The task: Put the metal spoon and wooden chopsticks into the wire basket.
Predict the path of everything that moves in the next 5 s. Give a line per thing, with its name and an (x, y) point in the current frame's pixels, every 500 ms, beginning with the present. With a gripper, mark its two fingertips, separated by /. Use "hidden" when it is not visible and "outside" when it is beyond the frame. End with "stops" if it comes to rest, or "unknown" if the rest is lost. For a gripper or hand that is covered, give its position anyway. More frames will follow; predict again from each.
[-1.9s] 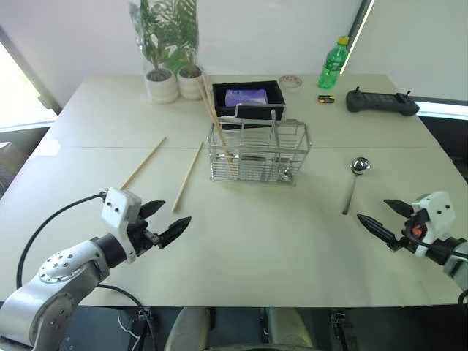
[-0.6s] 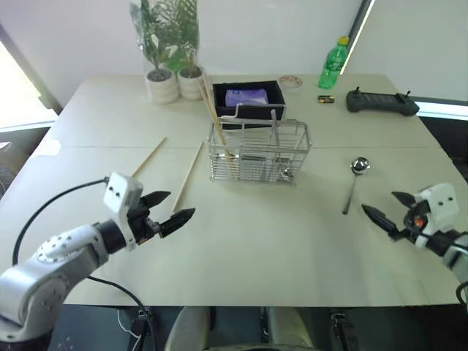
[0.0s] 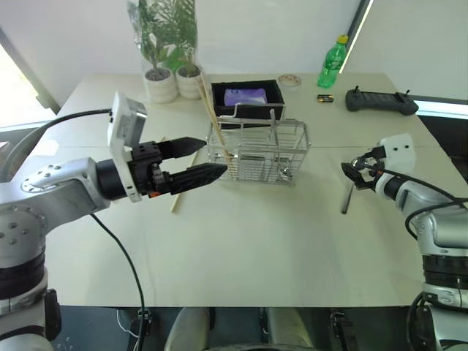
metal spoon: (355, 182) (350, 181) (347, 181) (352, 181) (351, 123) (308, 57) hidden (286, 137) stops
left gripper: (207, 143)/(227, 167) (207, 144)/(229, 170) (208, 139)/(230, 165) (207, 135)/(230, 160) (206, 131)/(229, 155) (206, 127)/(231, 151) (203, 126)/(227, 150) (198, 123)/(223, 146) (147, 135)/(174, 151) (114, 159)/(139, 170) (120, 160)/(142, 170)
right gripper: (341, 163)/(368, 154) (342, 170)/(363, 157) (337, 175)/(352, 160) (348, 175)/(353, 170) (345, 116)/(351, 113) (297, 51)/(306, 49) (275, 67)/(298, 65) (283, 63)/(315, 56) (297, 122)/(316, 93) (290, 167)/(302, 129) (287, 171)/(304, 136)

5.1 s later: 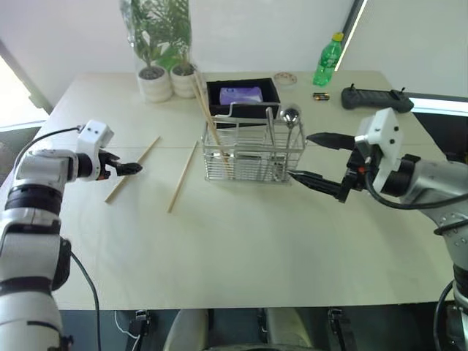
wooden chopstick: (133, 170) (132, 170) (134, 170) (134, 170) (127, 116) (196, 32) (235, 60) (230, 82) (222, 103) (215, 121) (214, 121)
left gripper: (122, 159)/(143, 168) (127, 158)/(148, 171) (138, 163)/(144, 167) (139, 163)/(142, 166) (128, 111)/(131, 114) (197, 1)/(203, 4) (235, 53)/(240, 56) (204, 80)/(216, 85) (165, 114)/(184, 120) (144, 147)/(167, 156) (159, 152)/(175, 160)
right gripper: (287, 172)/(306, 137) (292, 168)/(317, 136) (296, 164)/(322, 133) (296, 161)/(322, 130) (296, 168)/(320, 135) (301, 169)/(324, 136) (309, 165)/(335, 134) (309, 168)/(335, 138) (308, 175)/(333, 144) (306, 184)/(329, 153) (307, 181)/(331, 151)

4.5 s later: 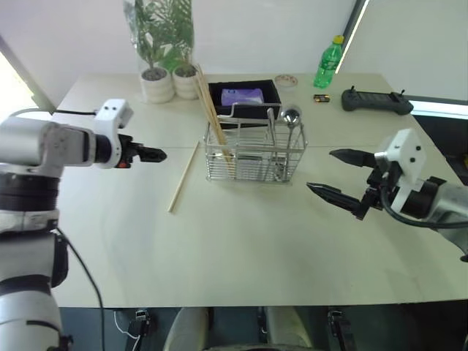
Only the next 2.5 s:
wooden chopstick: (184, 177) (182, 177) (181, 176) (174, 174) (162, 38) (235, 56)
left gripper: (144, 147)/(167, 156) (159, 152)/(175, 160) (174, 157)/(182, 163) (181, 159)/(184, 162) (154, 4)/(159, 6) (234, 35)/(239, 37)

